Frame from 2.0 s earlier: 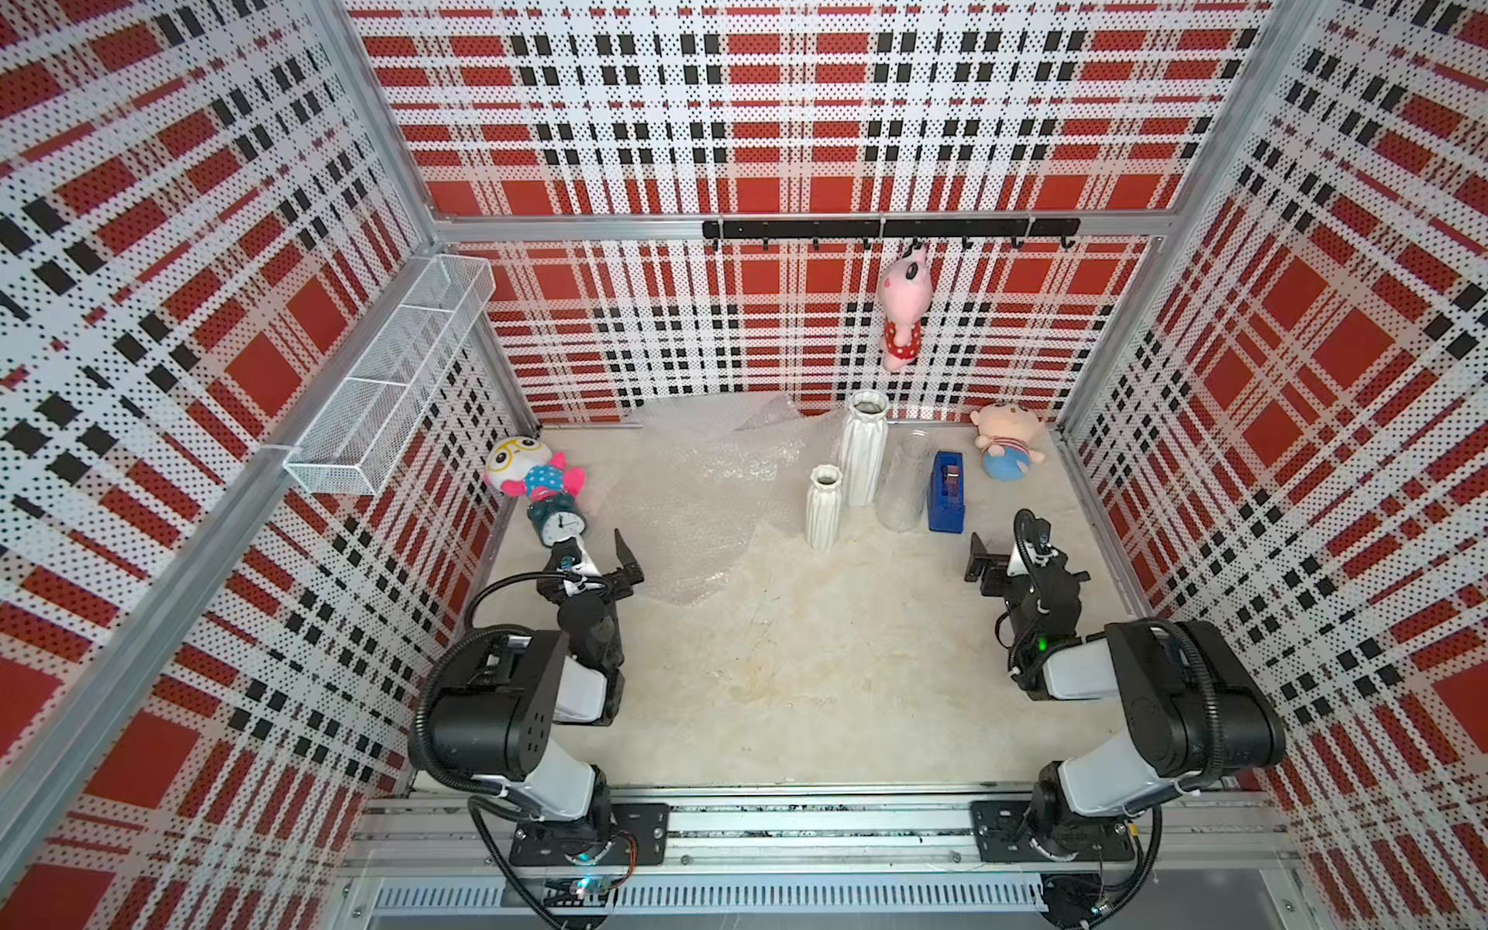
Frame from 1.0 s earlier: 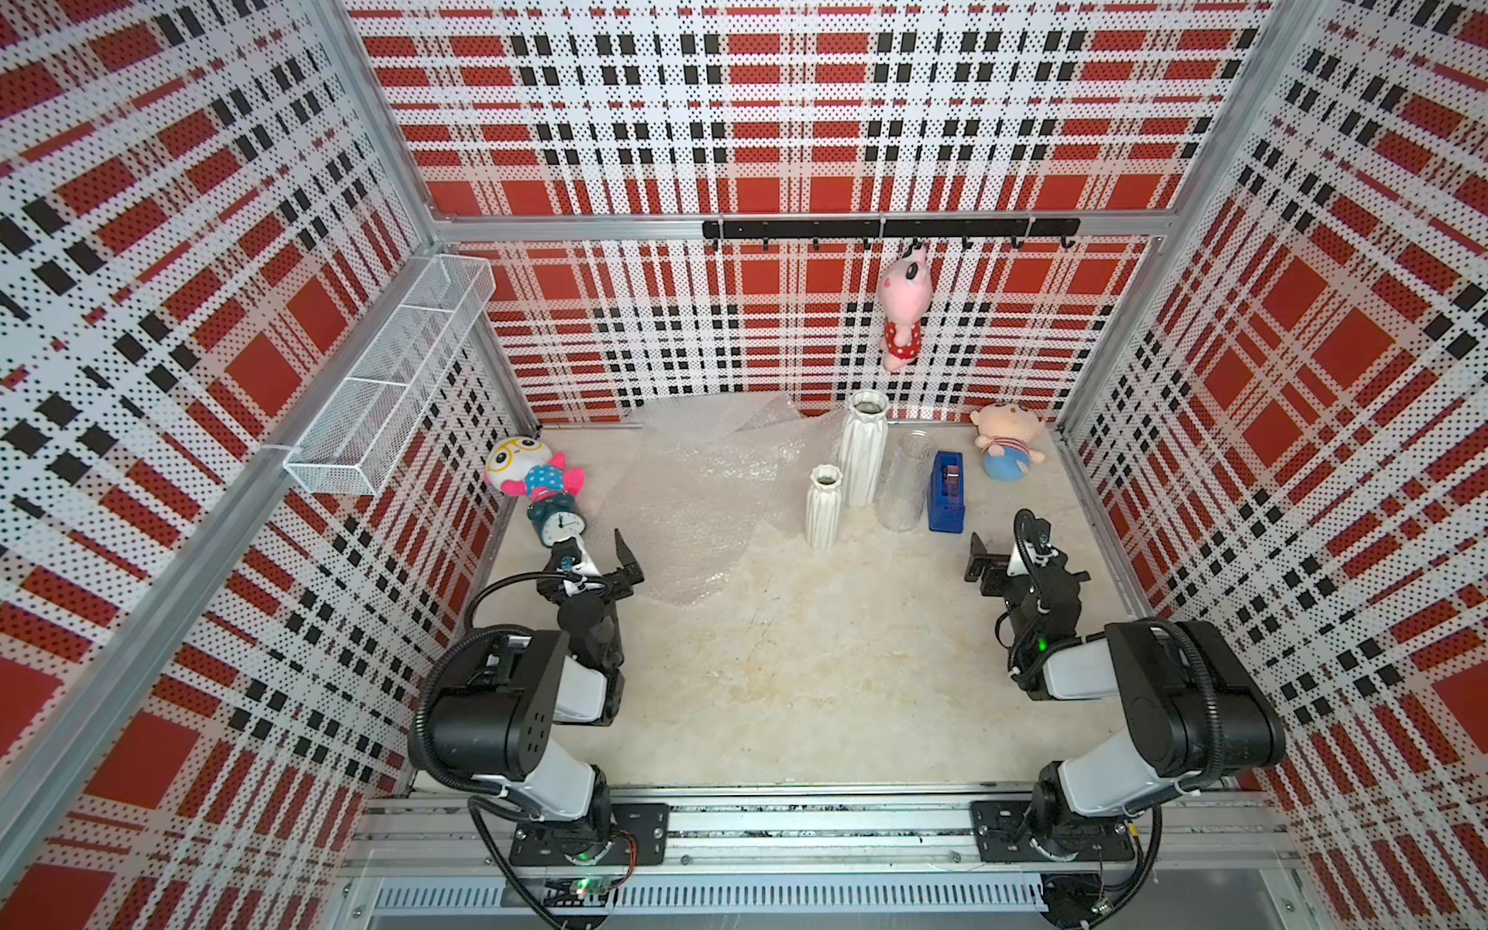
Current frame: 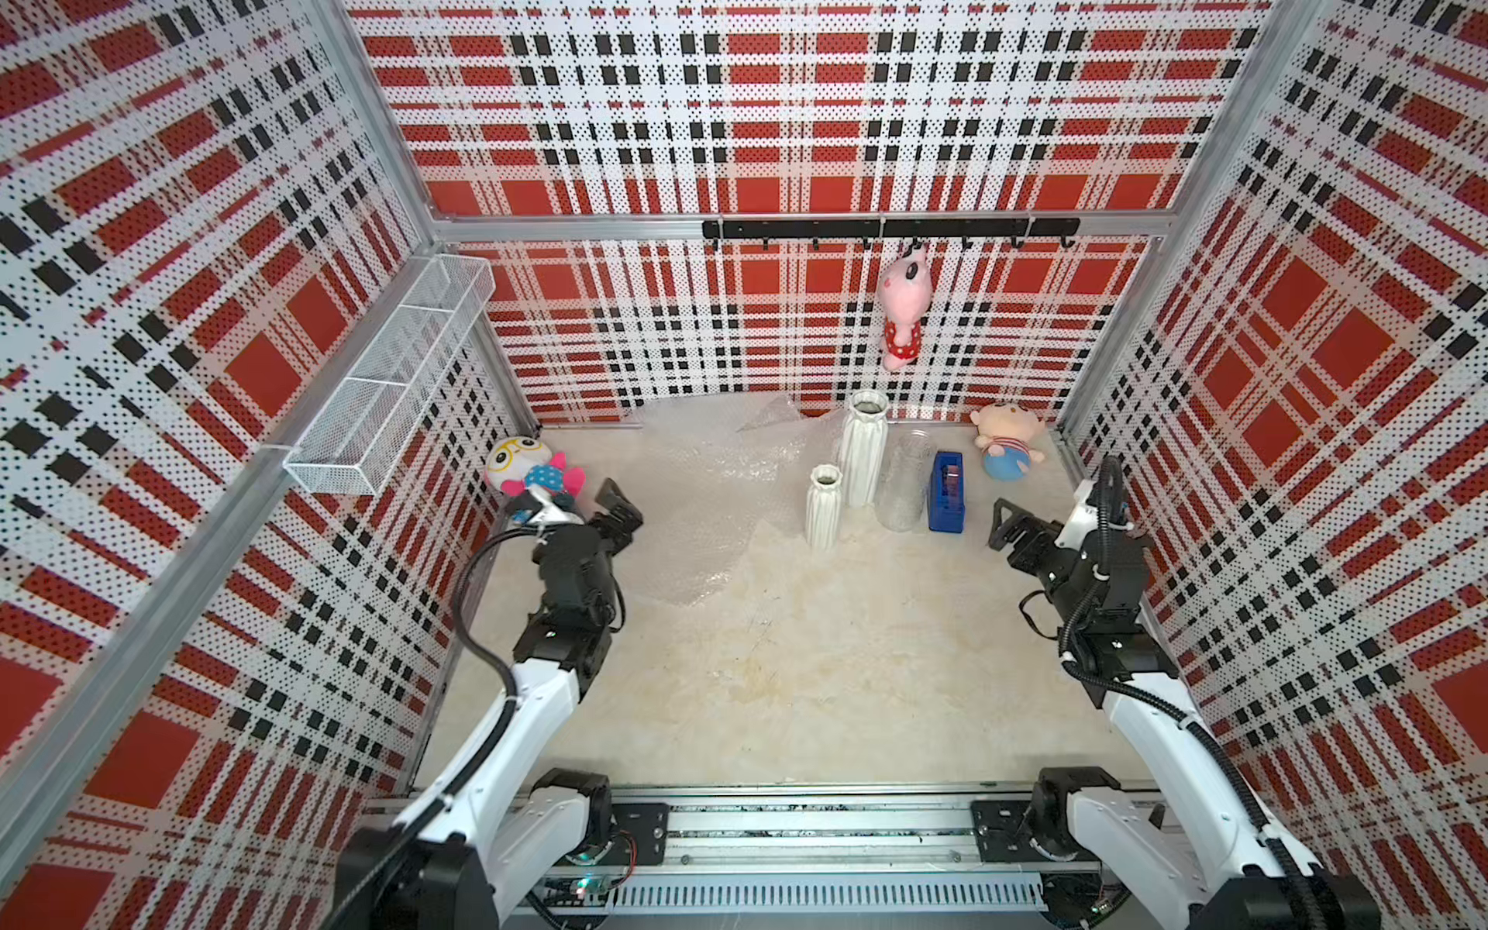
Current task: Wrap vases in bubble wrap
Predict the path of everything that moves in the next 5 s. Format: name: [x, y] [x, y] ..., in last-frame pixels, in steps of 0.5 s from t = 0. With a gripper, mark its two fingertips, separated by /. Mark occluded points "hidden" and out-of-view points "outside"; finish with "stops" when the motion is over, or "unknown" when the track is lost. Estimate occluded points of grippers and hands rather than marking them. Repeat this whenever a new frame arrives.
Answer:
bubble wrap sheet: [693, 509] [693, 509] [693, 509] [695, 514] [711, 549] [741, 622] stops
robot's left gripper: [565, 519]/[611, 482] [716, 537]/[771, 533] [704, 562]/[744, 562] [720, 570]/[731, 569] [751, 596]/[755, 596] [821, 645]/[847, 644] [670, 614]/[706, 592] [645, 612]/[669, 595] [647, 589]/[675, 570] stops
robot's right gripper: [1000, 501]/[1051, 523] [987, 526]/[1036, 550] [998, 530]/[1051, 553] [1000, 530]/[1054, 553] [979, 526]/[1034, 547] [953, 531]/[1008, 550] [865, 561]/[921, 558] [825, 555]/[877, 539] [818, 537]/[867, 515] [807, 510]/[854, 490] [805, 501]/[843, 486]

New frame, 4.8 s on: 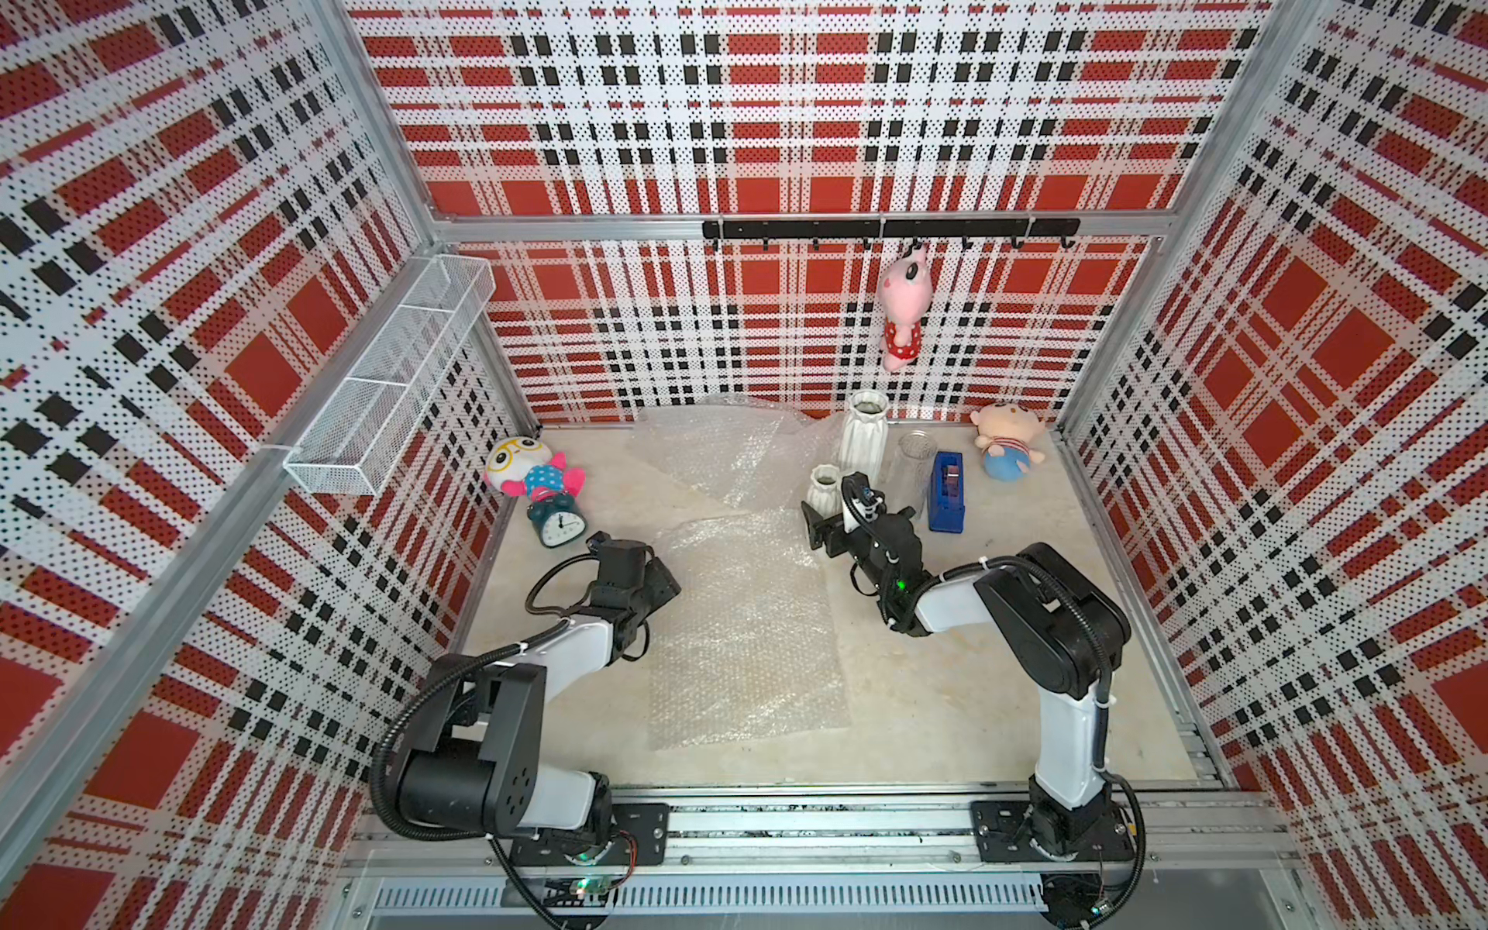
small white ribbed vase: [823, 507] [831, 511] [839, 516] [809, 572] hidden hidden hidden hidden hidden hidden hidden
robot's left gripper: [637, 594]/[668, 572] [636, 594]/[668, 572] [647, 590]/[680, 569] [594, 604]/[622, 575] [572, 613]/[598, 581] [554, 617]/[580, 583] [544, 621]/[570, 585] [545, 621]/[572, 585] [645, 621]/[678, 601] [672, 632]/[698, 617] [663, 641]/[687, 626]
robot's right gripper: [803, 503]/[847, 485] [807, 495]/[836, 483] [825, 503]/[855, 490] [784, 555]/[811, 527] [754, 645]/[765, 607] [729, 681]/[733, 640] [714, 687]/[717, 648] [717, 700]/[720, 649] [756, 685]/[769, 637] [781, 750]/[790, 708] [782, 754]/[789, 717]

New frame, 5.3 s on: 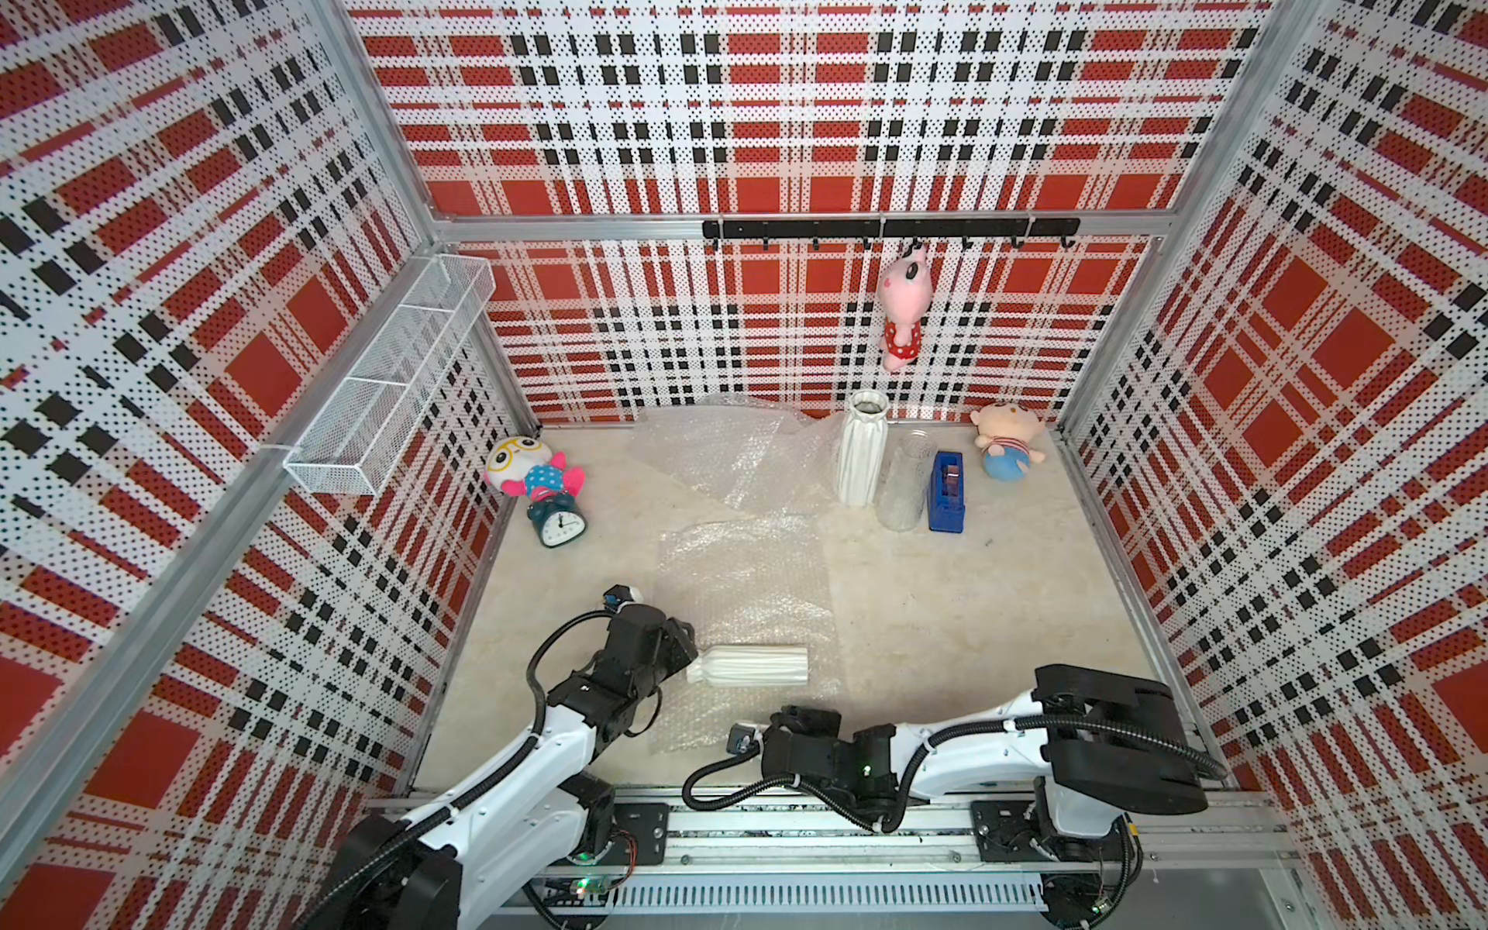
bubble wrap sheet: [744, 628] [746, 619] [747, 611] [749, 604] [749, 599] stops
small white ribbed vase: [749, 665] [749, 663] [750, 662] [751, 659] [748, 655] [746, 651] [746, 647] [746, 643] stops
robot's left gripper: [667, 643]/[690, 628] [666, 648]/[690, 633] [671, 643]/[697, 630] [671, 639]/[697, 627] [668, 629]/[694, 617] [640, 591]/[668, 574] [670, 654]/[695, 637] [674, 654]/[700, 634] [673, 645]/[701, 626] stops
robot's right gripper: [780, 740]/[786, 709] [779, 720]/[780, 715] [774, 687]/[774, 686] [776, 666]/[781, 655] [778, 656]/[790, 634] [777, 646]/[792, 622] [776, 637]/[792, 613] [774, 634]/[791, 609] [774, 626]/[798, 594] [775, 633]/[803, 580] [774, 684]/[778, 624]

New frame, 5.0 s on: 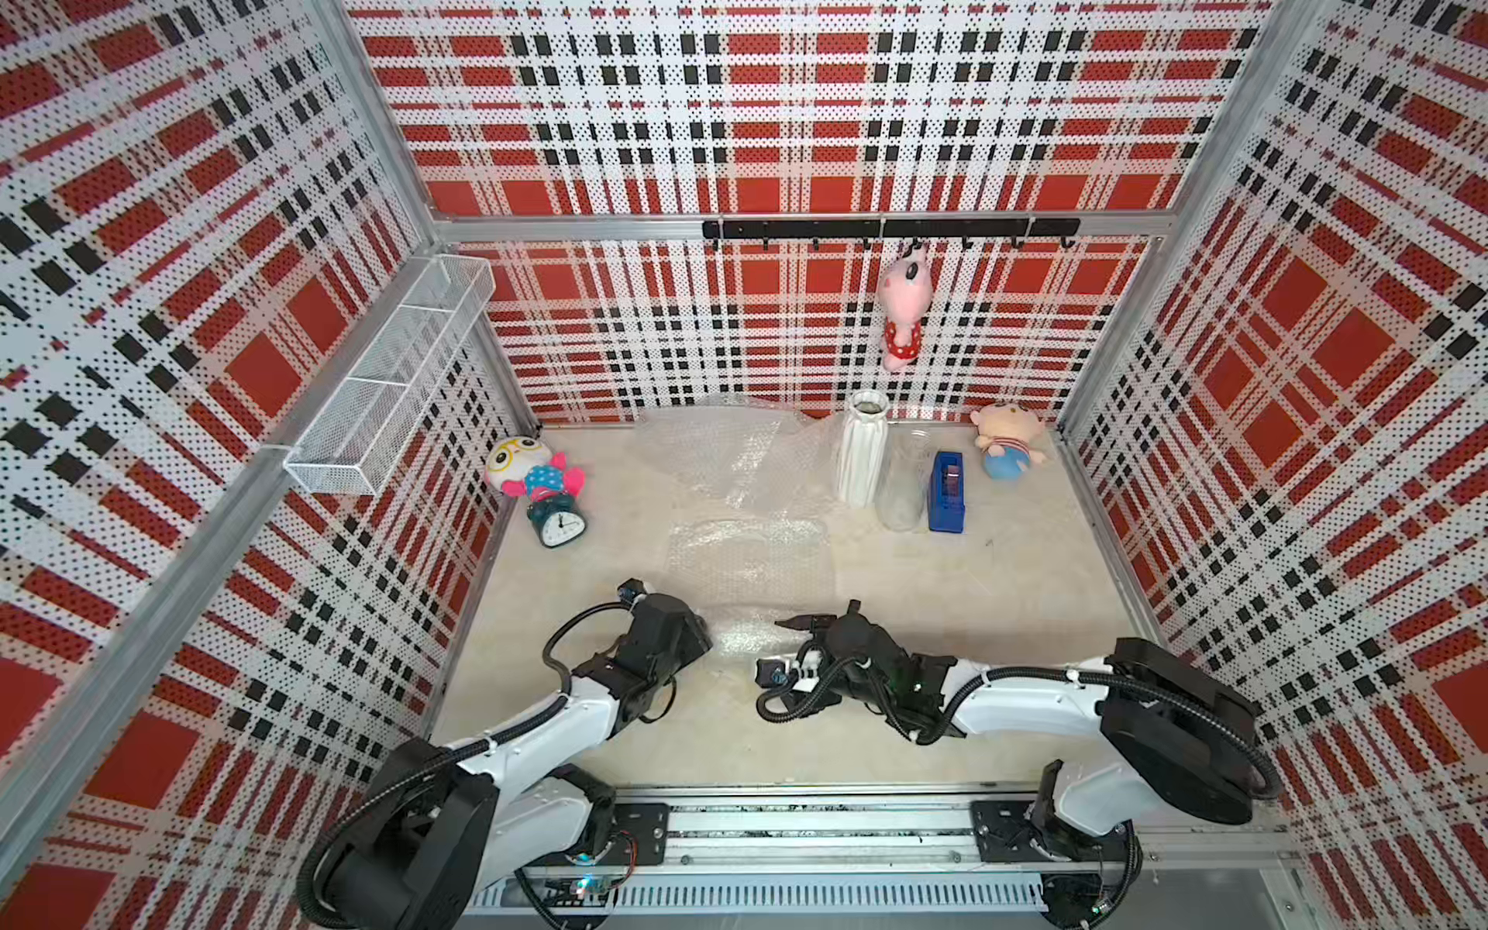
robot's left gripper: [673, 641]/[701, 622] [673, 639]/[701, 621] [667, 630]/[696, 611] [646, 612]/[679, 589] [655, 625]/[690, 602] [656, 634]/[694, 610] [664, 627]/[698, 607] stops

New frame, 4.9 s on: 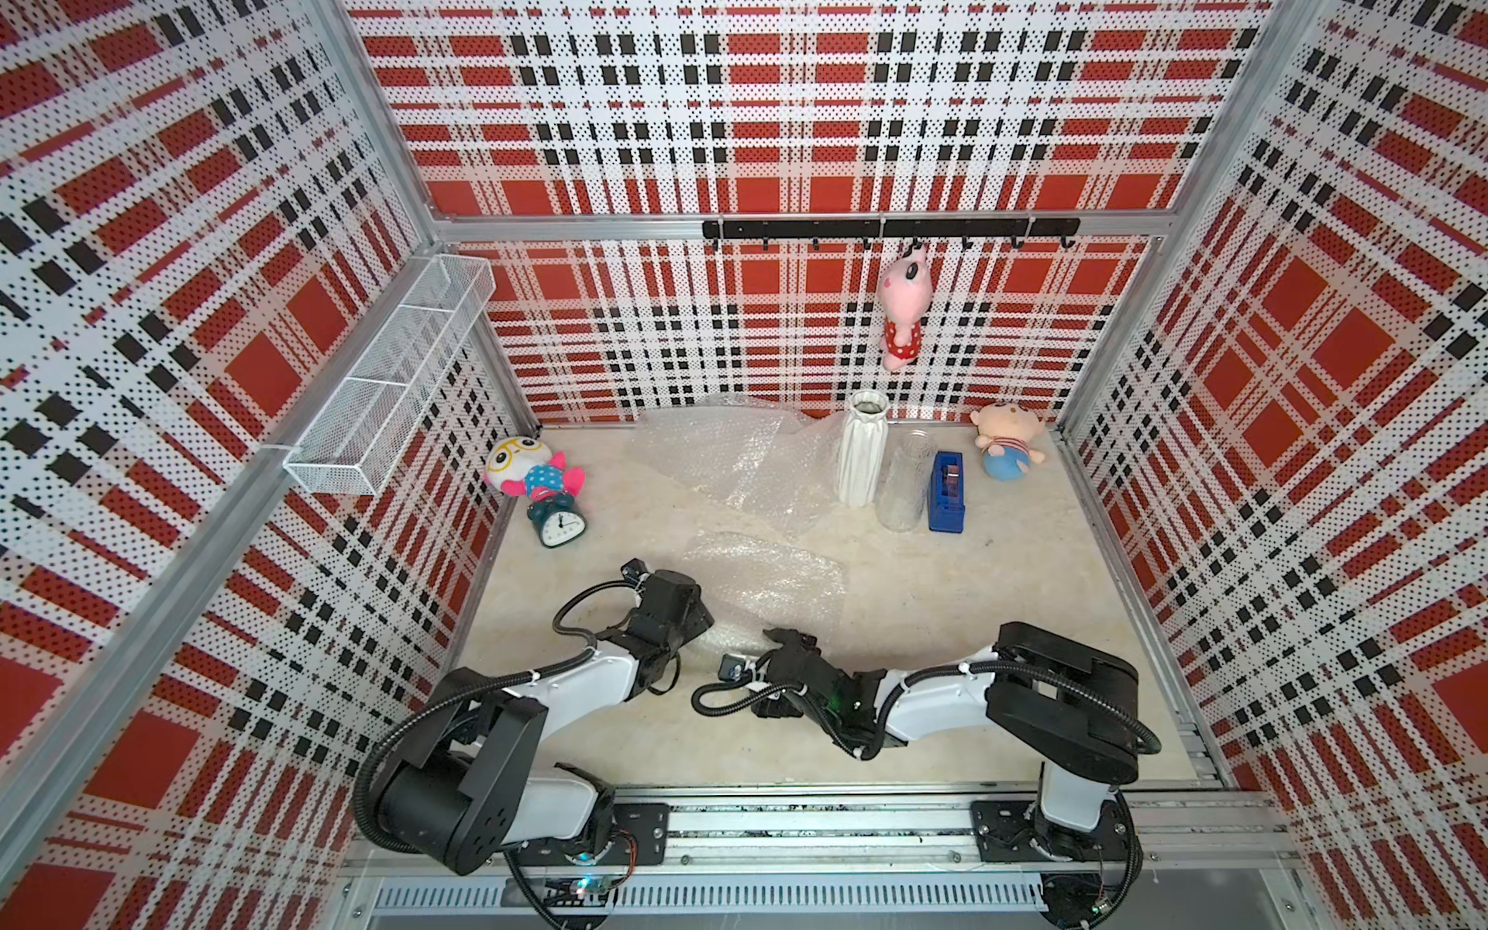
robot's left gripper: [668, 624]/[701, 604] [665, 625]/[703, 602] [641, 596]/[689, 565] [666, 629]/[711, 607] [680, 618]/[716, 599] [683, 616]/[718, 597] [685, 614]/[720, 595] [675, 615]/[720, 591] [671, 594]/[720, 569] [695, 606]/[737, 587] [703, 600]/[742, 582]
robot's right gripper: [752, 681]/[766, 632] [753, 670]/[765, 635] [751, 671]/[766, 637] [750, 667]/[766, 639] [754, 668]/[780, 624] [755, 683]/[776, 626] [753, 672]/[765, 633] [750, 658]/[762, 632] [757, 643]/[774, 620] [767, 637]/[787, 615] [784, 639]/[813, 598]

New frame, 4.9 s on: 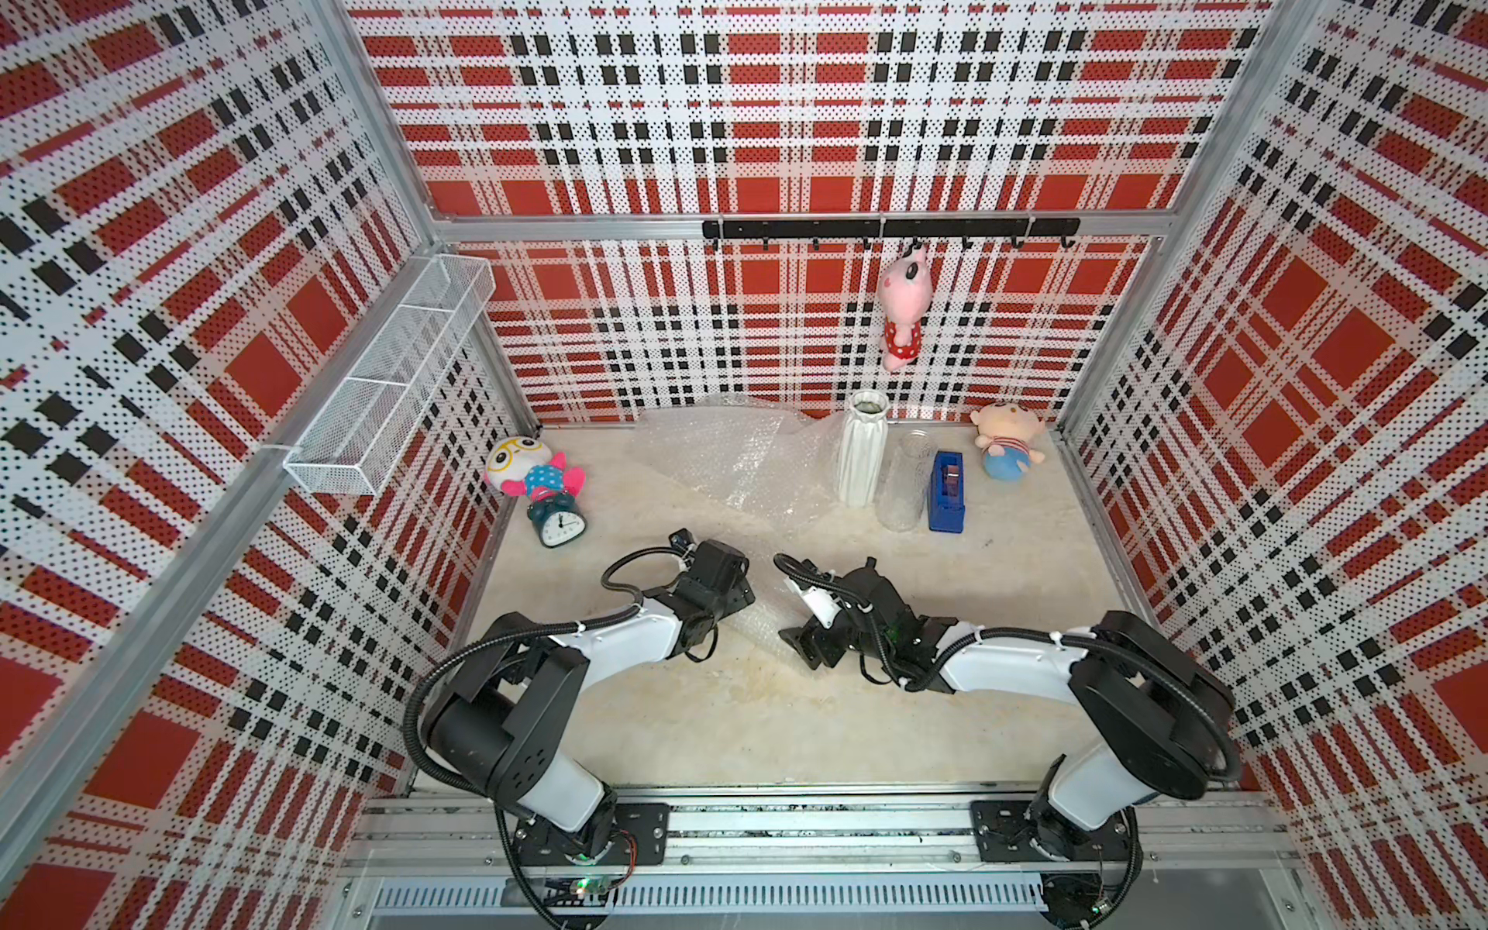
bubble wrap sheet: [774, 609] [779, 611] [779, 611] [777, 606] [777, 605] [781, 618] [787, 633] [792, 637] [797, 637] [794, 643] [782, 651]
robot's left gripper: [702, 600]/[741, 582] [705, 599]/[743, 580] [704, 598]/[741, 578] [696, 598]/[741, 574] [686, 576]/[734, 550] [710, 598]/[757, 578] [728, 592]/[766, 577] [733, 591]/[769, 578] [743, 586]/[779, 578] [742, 589]/[778, 579] [731, 599]/[766, 586]
robot's right gripper: [780, 635]/[809, 600] [759, 676]/[778, 627] [760, 661]/[779, 619] [768, 651]/[787, 614] [770, 640]/[790, 610] [768, 635]/[791, 619] [768, 633]/[800, 617] [814, 589]/[839, 583] [810, 607]/[830, 605] [799, 606]/[805, 606] [780, 608]/[781, 608]

